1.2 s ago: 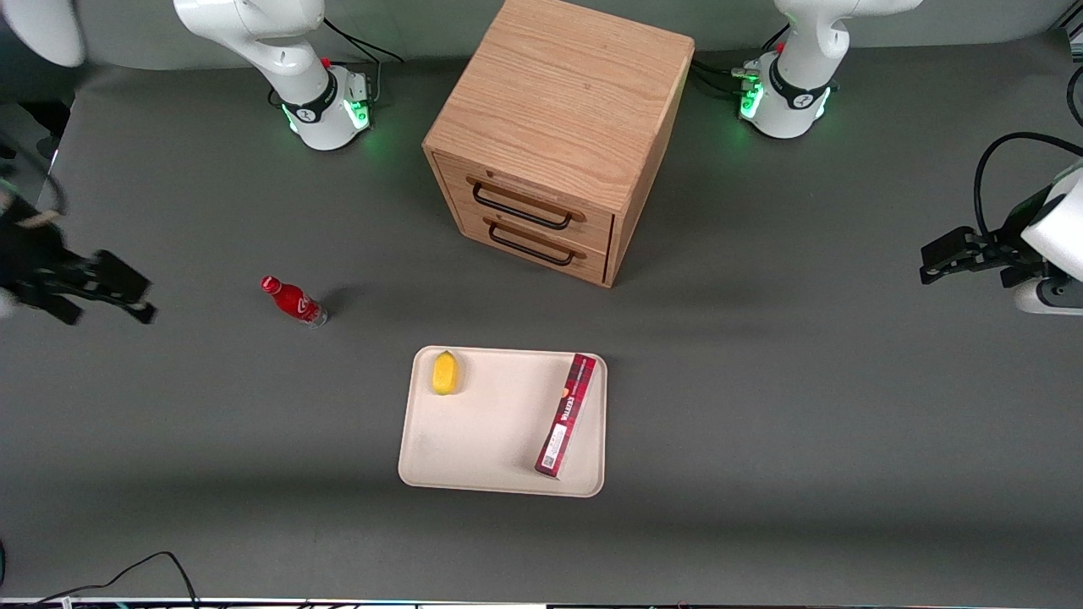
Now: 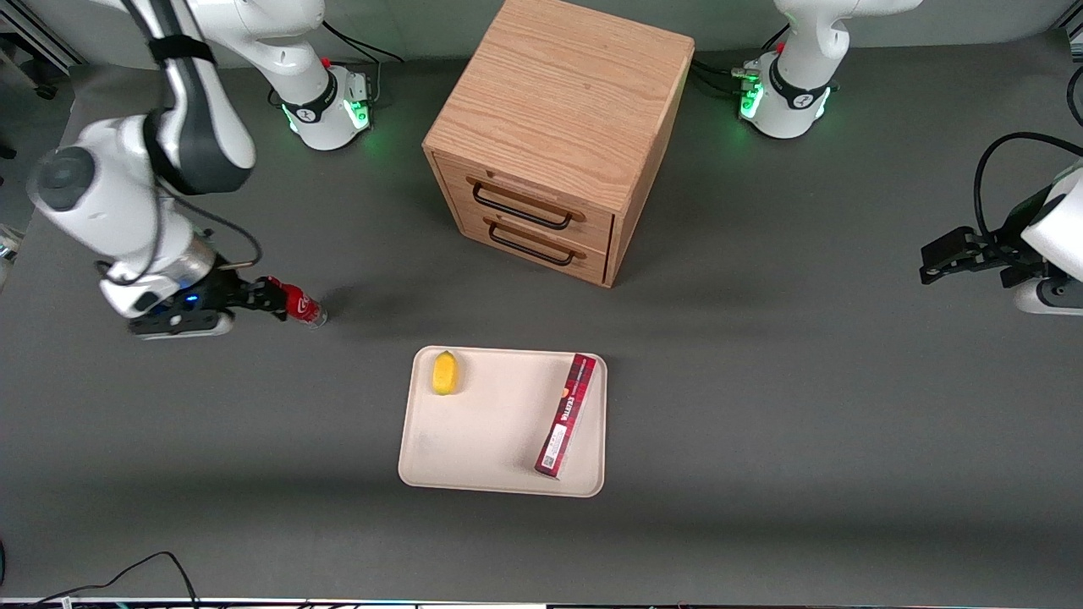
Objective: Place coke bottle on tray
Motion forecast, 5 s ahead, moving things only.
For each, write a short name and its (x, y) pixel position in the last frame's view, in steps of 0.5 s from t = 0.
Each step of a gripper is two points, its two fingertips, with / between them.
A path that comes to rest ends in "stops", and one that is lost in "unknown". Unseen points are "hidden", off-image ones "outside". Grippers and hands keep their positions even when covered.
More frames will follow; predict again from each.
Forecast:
red coke bottle: (294, 301) (294, 301) (294, 301) (295, 305) (302, 329) (387, 404) (425, 442) stops
gripper: (235, 320)/(284, 317) (262, 301)/(300, 297) (263, 294)/(292, 291) (270, 292)/(284, 291) (265, 320)/(281, 318) (366, 398)/(383, 397) (393, 444)/(409, 444) (397, 446)/(413, 446) (394, 441)/(417, 442) (316, 411)/(372, 414) (82, 289)/(153, 288)

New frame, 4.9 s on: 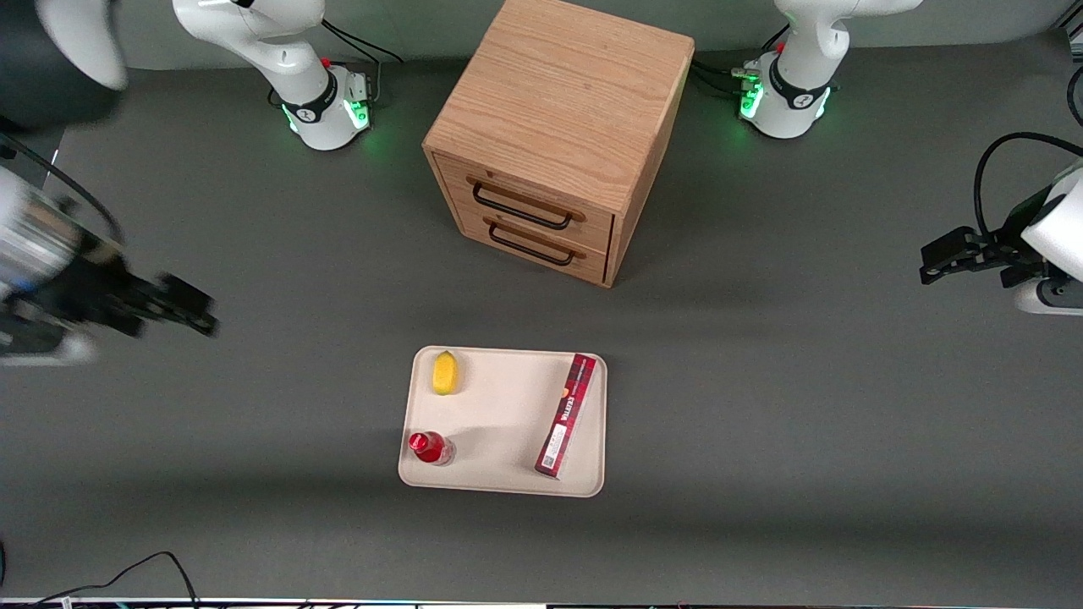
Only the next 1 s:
gripper: (143, 329)/(210, 328) (8, 209)/(83, 207) (54, 231)/(123, 228)

